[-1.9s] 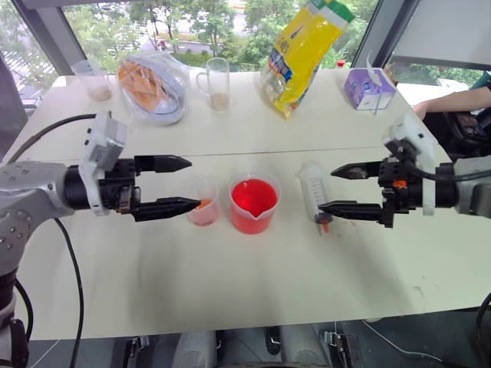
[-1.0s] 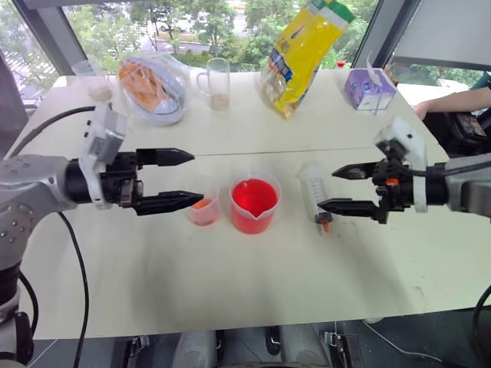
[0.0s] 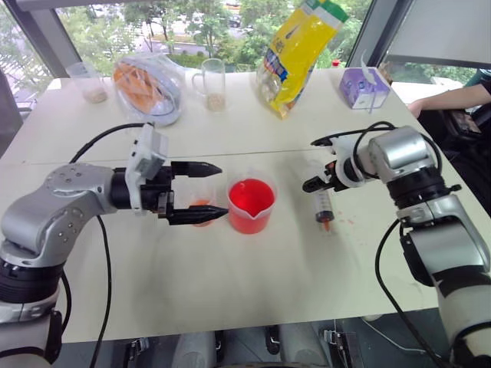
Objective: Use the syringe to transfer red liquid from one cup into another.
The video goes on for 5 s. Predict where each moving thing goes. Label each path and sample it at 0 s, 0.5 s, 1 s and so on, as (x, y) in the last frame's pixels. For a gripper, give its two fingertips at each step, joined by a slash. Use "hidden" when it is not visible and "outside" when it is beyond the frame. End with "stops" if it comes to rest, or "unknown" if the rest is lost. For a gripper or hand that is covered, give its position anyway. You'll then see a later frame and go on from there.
clear plastic syringe: (317, 192) (327, 195) (293, 173) (259, 152) (251, 158) (247, 164) (249, 163) (251, 160) (252, 158) (254, 149) (255, 135)
left gripper: (222, 170)/(229, 211) (219, 162)/(228, 202) (224, 137)/(232, 176) (229, 112)/(237, 150) (238, 111)/(246, 150) (247, 123)/(251, 142) (251, 122)/(254, 131) (254, 118)/(257, 124) (255, 114)/(257, 120) (236, 98)/(241, 118) (199, 78)/(209, 111)
right gripper: (302, 189)/(308, 184) (305, 185)/(311, 177) (272, 164)/(285, 153) (240, 142)/(260, 128) (232, 150)/(252, 134) (228, 157)/(248, 141) (230, 156)/(250, 140) (232, 156)/(252, 139) (232, 158)/(252, 141) (234, 149)/(255, 133) (236, 136)/(256, 120)

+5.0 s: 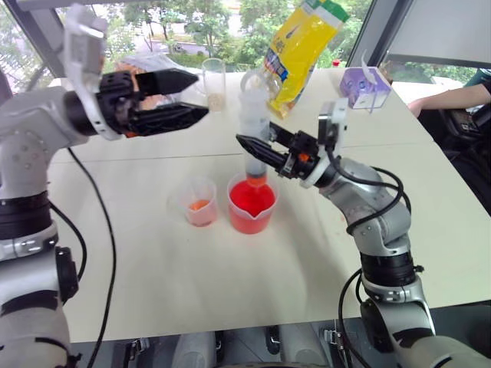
clear plastic syringe: (255, 135) (207, 132) (188, 139) (188, 151) (186, 156) (184, 158) (185, 159) (197, 146) (197, 131) (292, 100) (323, 158)
left gripper: (199, 78)/(209, 111) (164, 52)/(179, 84) (160, 67)/(176, 100) (178, 96)/(190, 126) (177, 100)/(183, 110) (178, 108)/(182, 114) (180, 114)/(184, 120) (182, 109)/(195, 143) (167, 118)/(182, 152) (182, 133)/(195, 165) (199, 147)/(211, 182)
right gripper: (236, 136)/(256, 120) (186, 134)/(207, 116) (166, 140)/(187, 120) (165, 151)/(186, 130) (162, 158)/(182, 138) (161, 159)/(181, 139) (162, 157)/(182, 138) (176, 141)/(195, 123) (174, 123)/(196, 108) (273, 87)/(286, 82) (304, 144)/(312, 140)

